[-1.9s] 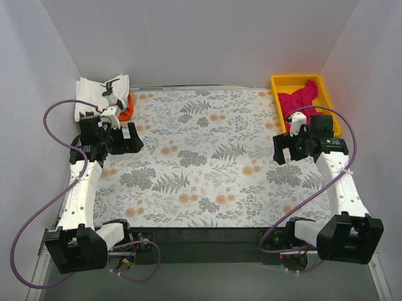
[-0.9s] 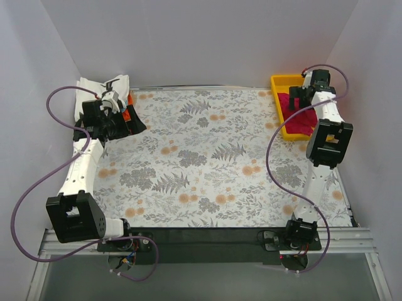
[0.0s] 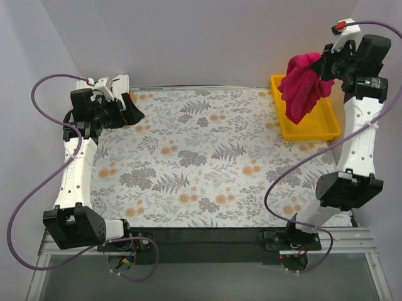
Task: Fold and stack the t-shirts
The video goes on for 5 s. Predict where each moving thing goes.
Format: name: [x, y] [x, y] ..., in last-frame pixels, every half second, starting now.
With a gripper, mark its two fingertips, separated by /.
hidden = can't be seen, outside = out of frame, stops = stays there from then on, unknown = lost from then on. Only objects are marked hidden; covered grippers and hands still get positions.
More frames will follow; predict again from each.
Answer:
magenta t-shirt: [304, 85] [227, 130] [210, 159] [210, 159] [210, 161] [209, 164] [209, 167] [209, 168] stops
robot's left gripper: [124, 118]/[144, 114] [125, 118]/[145, 116] [149, 137]/[166, 144] [180, 139]/[190, 143] [189, 148]/[191, 148] [159, 117]/[161, 118] [151, 174]/[158, 181] [165, 153]/[175, 159] [194, 132]/[204, 137] [209, 149]/[210, 150] [208, 136]/[209, 137]
robot's right gripper: [312, 65]/[313, 65] [239, 108]/[242, 105] [238, 155]/[248, 142] [238, 154]/[248, 148] [237, 148]/[238, 148] [245, 121]/[246, 120] [263, 172]/[264, 171] [266, 186]/[271, 173] [263, 176]/[269, 168] [258, 167]/[263, 161] [220, 153]/[226, 144]

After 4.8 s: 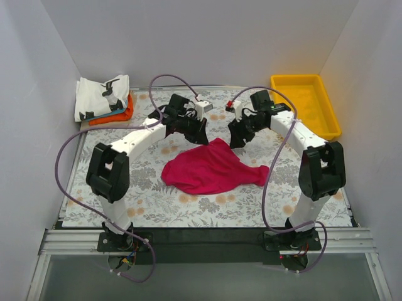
magenta t-shirt: [209, 168] [209, 176] [210, 184] [211, 190] [211, 191] [203, 155] [195, 118] [193, 101] [197, 97] [193, 72] [192, 113]
robot's left gripper: [208, 143]/[209, 144] [210, 168]/[211, 169] [216, 215]/[214, 224] [191, 140]/[197, 144] [207, 133]/[214, 136] [224, 144]/[225, 145] [158, 83]/[159, 84] [135, 52]/[137, 52] [123, 44]/[126, 45] [131, 19]/[133, 19] [122, 53]/[124, 54]
robot's right gripper: [230, 147]/[236, 140] [228, 157]/[232, 148] [248, 165]/[257, 157] [249, 178]/[255, 174] [254, 187]/[254, 186] [259, 183]/[260, 182] [266, 147]/[267, 146] [279, 97]/[279, 97] [286, 77]/[287, 76] [277, 38]/[278, 37] [278, 65]/[279, 65]

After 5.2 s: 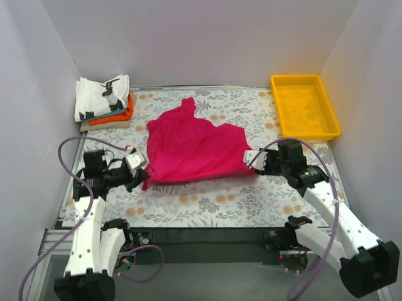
magenta t-shirt: [193, 147] [193, 156] [193, 166] stops
robot's left gripper: [149, 173]/[150, 176] [141, 146]/[149, 151] [142, 131]/[152, 132] [144, 121]/[154, 121] [146, 126]/[155, 126] [147, 126]/[155, 125] [147, 124]/[156, 123] [147, 123]/[156, 123] [152, 123]/[153, 123] stops
robot's right gripper: [266, 164]/[269, 154] [255, 163]/[259, 151] [249, 148]/[256, 143] [243, 148]/[248, 146] [239, 143]/[239, 143] [215, 189]/[217, 185] [231, 155]/[232, 154] [234, 158]/[238, 156] [237, 154]/[238, 154] [240, 161]/[242, 160] [236, 165]/[238, 163]

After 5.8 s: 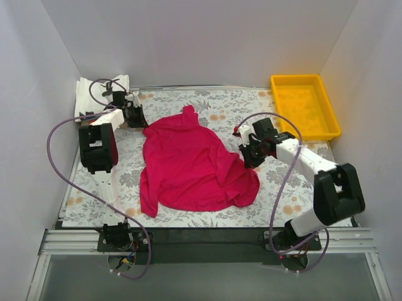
robot's left gripper: [146, 127]/[148, 126] [137, 137]/[138, 137] stops
robot's right gripper: [246, 166]/[246, 166] [258, 177]/[262, 174] [240, 167]/[244, 165] [228, 154]/[229, 154] [212, 158]/[213, 158] [219, 147]/[221, 145] [225, 166]/[227, 164] [224, 161]/[231, 157] [229, 155]/[231, 154] [225, 159]/[228, 157] [230, 165]/[234, 163]

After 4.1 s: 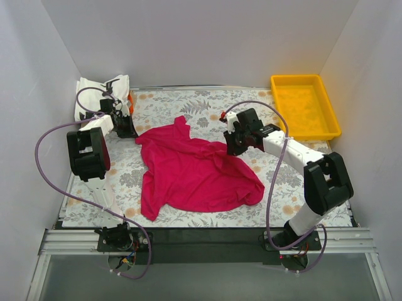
robot's left gripper: [137, 137]/[139, 137] [138, 137]/[139, 137] [138, 137]/[139, 137] [139, 137]/[141, 137] [161, 119]/[169, 125] [208, 174]/[208, 187] [209, 166]/[208, 179] [172, 141]/[178, 148] [160, 136]/[168, 141] [156, 132]/[164, 137] [148, 119]/[157, 121]
robot's right gripper: [227, 153]/[229, 152] [224, 160]/[230, 157] [233, 164]/[235, 163] [232, 161]/[232, 161] [226, 176]/[226, 175] [227, 176]/[227, 175] [228, 172]/[230, 170] [229, 172]/[232, 169] [218, 190]/[223, 186] [216, 190]/[220, 187] [219, 181]/[219, 181]

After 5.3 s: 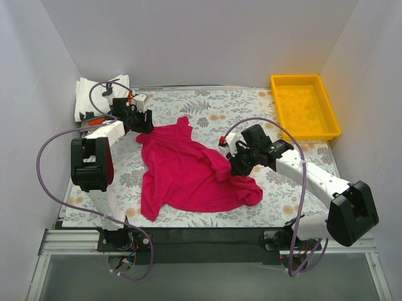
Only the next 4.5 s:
magenta t-shirt: [190, 173] [193, 173] [191, 150] [188, 125] [191, 123] [189, 144] [200, 151] [200, 150] stops
robot's left gripper: [144, 126]/[154, 128] [173, 116]/[181, 121] [181, 122]/[183, 123] [139, 79]/[141, 79] [99, 79]/[102, 79] [72, 69]/[76, 70] [135, 83]/[137, 83] [156, 86]/[166, 88] [141, 101]/[146, 101] [148, 126]/[150, 126]
robot's right gripper: [231, 173]/[232, 173] [260, 165]/[260, 164] [263, 152]/[263, 151] [278, 123]/[279, 123] [305, 90]/[305, 89] [302, 79]/[303, 78] [268, 106]/[268, 105] [258, 100]/[265, 91] [253, 117]/[255, 114] [246, 144]/[247, 143]

